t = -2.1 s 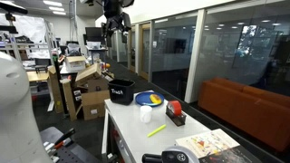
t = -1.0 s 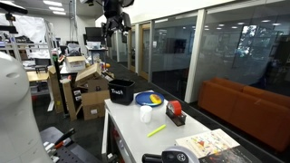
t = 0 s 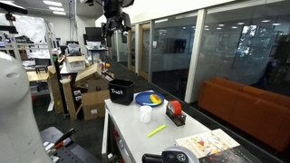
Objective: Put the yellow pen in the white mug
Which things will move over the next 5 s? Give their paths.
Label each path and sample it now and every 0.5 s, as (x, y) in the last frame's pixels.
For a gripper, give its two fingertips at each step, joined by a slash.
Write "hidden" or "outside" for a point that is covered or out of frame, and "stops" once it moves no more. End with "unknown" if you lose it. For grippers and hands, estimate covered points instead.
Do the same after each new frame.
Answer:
gripper: (125, 43)/(111, 47) (125, 43)/(111, 47) (125, 43)/(111, 47) (125, 43)/(111, 47) (125, 43)/(111, 47) (125, 43)/(111, 47) (125, 43)/(111, 47) (125, 43)/(111, 47) (127, 46)/(113, 50) (136, 59)/(122, 60) (149, 78)/(136, 77)

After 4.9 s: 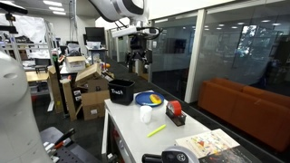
gripper: (145, 73)/(132, 73) (156, 87)/(143, 84) (158, 98)/(146, 94) (160, 106)/(148, 101) (160, 106)/(148, 101) (160, 106)/(148, 101) (160, 106)/(148, 101) (163, 114)/(152, 108) (167, 123)/(157, 115) (166, 128)/(155, 119) (164, 134)/(153, 125)

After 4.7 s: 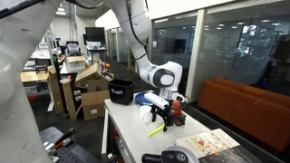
yellow pen: (156, 131) (156, 131) (156, 131) (156, 130) (157, 126) (158, 115) (153, 99) (151, 95) (149, 93) (149, 95) (151, 97)
gripper: (165, 131)/(154, 122) (163, 136)/(152, 127) (159, 135)/(153, 129) (156, 132)/(155, 131) (157, 129)/(156, 128) (157, 117)/(156, 116) (153, 100)/(152, 100) (148, 94)/(147, 94) (148, 95)/(147, 94) (147, 97)/(147, 96) (150, 99)/(149, 98)

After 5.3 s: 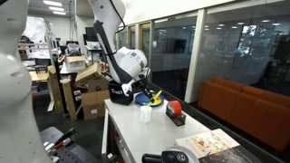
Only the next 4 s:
yellow pen: (153, 99) (155, 103) (155, 104) (151, 106) (149, 109) (147, 109) (145, 110) stops
gripper: (152, 101)/(152, 100) (154, 105)/(153, 104) (154, 106)/(153, 105) (148, 108)/(147, 107) (147, 111)/(143, 108) (149, 104)/(145, 101) (147, 102)/(147, 102) (139, 129)/(138, 128) (127, 147)/(121, 142)

